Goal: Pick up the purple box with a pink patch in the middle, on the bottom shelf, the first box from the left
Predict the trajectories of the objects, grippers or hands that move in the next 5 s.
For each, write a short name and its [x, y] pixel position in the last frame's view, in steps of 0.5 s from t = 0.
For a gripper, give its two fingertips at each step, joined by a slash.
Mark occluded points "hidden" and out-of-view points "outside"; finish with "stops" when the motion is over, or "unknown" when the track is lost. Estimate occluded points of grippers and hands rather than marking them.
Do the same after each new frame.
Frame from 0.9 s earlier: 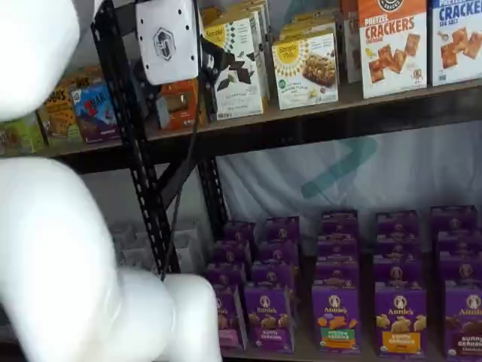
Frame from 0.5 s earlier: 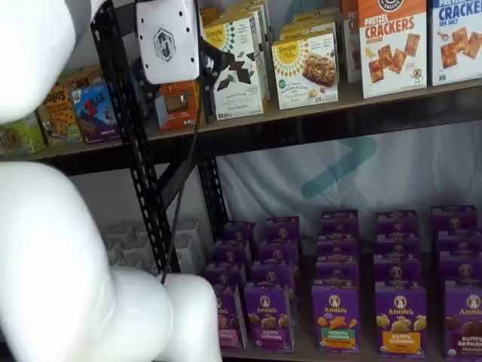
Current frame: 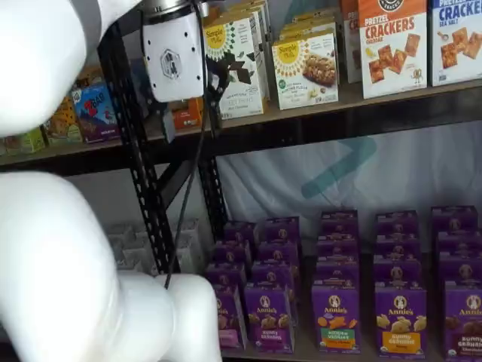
gripper: [172, 136]/[215, 132] [183, 168]/[223, 168] [196, 206]/[233, 204] [205, 237]/[240, 236] [209, 269]/[243, 269] [205, 294]/[236, 295] [200, 306]/[230, 307] [198, 311]/[226, 312] [198, 309]/[225, 310] [202, 306]/[228, 307] [204, 295]/[229, 297]

